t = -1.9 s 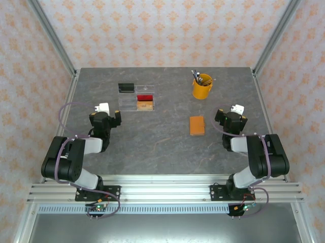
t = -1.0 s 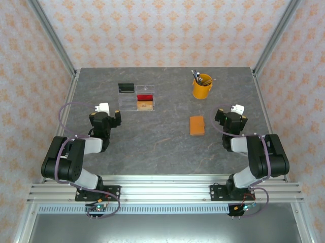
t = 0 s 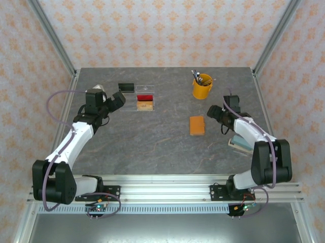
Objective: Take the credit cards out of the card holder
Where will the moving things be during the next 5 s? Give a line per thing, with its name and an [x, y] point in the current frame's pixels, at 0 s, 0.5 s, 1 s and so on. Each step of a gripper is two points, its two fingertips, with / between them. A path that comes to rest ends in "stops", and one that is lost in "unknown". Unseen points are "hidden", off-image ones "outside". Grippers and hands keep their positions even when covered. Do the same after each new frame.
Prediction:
orange card holder: [197, 126] [195, 126] [192, 126] [184, 124] [184, 124] [182, 122] [190, 118] [193, 124] [186, 128] [184, 129] [181, 129]
robot's left gripper: [106, 106]/[121, 97] [126, 111]/[141, 104] [154, 124]/[167, 118] [169, 128]/[176, 124] [173, 125]/[177, 123] [174, 126]/[176, 125] [162, 118]/[167, 117] [124, 108]/[135, 105] [101, 114]/[119, 105] [111, 114]/[129, 108] [112, 114]/[131, 108]
robot's right gripper: [212, 112]/[224, 118] [200, 121]/[211, 127] [192, 122]/[200, 126] [185, 121]/[191, 125] [187, 119]/[192, 123] [185, 118]/[187, 121] [194, 113]/[195, 113] [197, 115]/[198, 115] [178, 118]/[187, 118] [185, 121]/[194, 122] [174, 120]/[184, 121]

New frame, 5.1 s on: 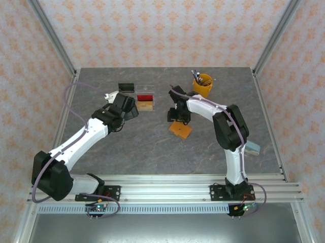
robot's left gripper: [113, 115]/[131, 108] [123, 118]/[140, 113] [154, 123]/[167, 122] [165, 129]/[173, 128] [168, 131]/[173, 130] [168, 133]/[174, 132] [170, 133]/[175, 131] [173, 130]/[175, 130] [173, 127]/[174, 127] stops
robot's right gripper: [171, 121]/[181, 121] [170, 127]/[180, 128] [182, 130]/[190, 135] [180, 128]/[187, 132] [181, 126]/[187, 130] [184, 132]/[187, 133] [183, 130]/[185, 131] [183, 130]/[186, 132] [179, 125]/[186, 129] [177, 129]/[180, 130] [178, 129]/[181, 130]

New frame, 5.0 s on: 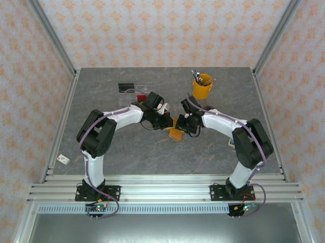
orange card holder: [177, 130] [177, 130] [177, 130] [176, 130] [175, 130] [172, 130] [168, 128] stops
robot's left gripper: [173, 127]/[173, 127] [173, 128]/[173, 127] [172, 128]/[173, 127] [171, 127]/[172, 127] [171, 128]/[172, 127] [160, 128]/[171, 124] [141, 118]/[156, 113] [141, 122]/[155, 116] [154, 121]/[159, 118] [162, 123]/[165, 122] [157, 126]/[160, 125]
robot's right gripper: [178, 129]/[181, 130] [181, 129]/[181, 129] [185, 129]/[185, 129] [183, 129]/[187, 131] [183, 130]/[186, 131] [185, 128]/[185, 128] [172, 119]/[172, 119] [170, 120]/[170, 120] [170, 121]/[170, 121] [171, 121]/[171, 121] [174, 121]/[174, 121]

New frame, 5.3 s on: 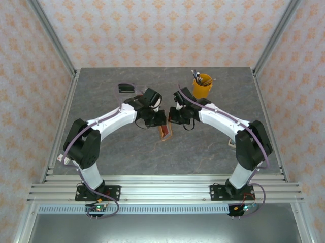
robot's left gripper: [163, 124]/[165, 123] [162, 126]/[163, 126] [155, 129]/[157, 128] [153, 133]/[155, 132] [154, 134]/[155, 134] [155, 134]/[156, 134] [155, 133]/[156, 133] [161, 125]/[161, 125] [164, 126]/[166, 125] [161, 131]/[163, 130] [163, 128]/[165, 127]
robot's right gripper: [171, 120]/[171, 120] [171, 120]/[171, 120] [179, 119]/[179, 119] [183, 127]/[183, 127] [180, 121]/[183, 122] [175, 125]/[176, 126] [176, 129]/[178, 129] stops

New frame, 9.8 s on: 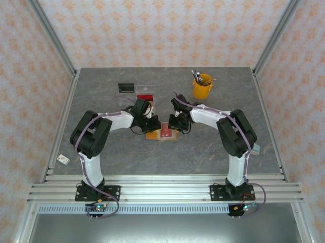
robot's left gripper: [161, 129]/[161, 129] [157, 129]/[158, 129] [159, 129]/[162, 128] [160, 130]/[162, 129] [160, 129]/[160, 129] [157, 130]/[157, 130] [155, 129]/[156, 129] [153, 132]/[153, 132] stops

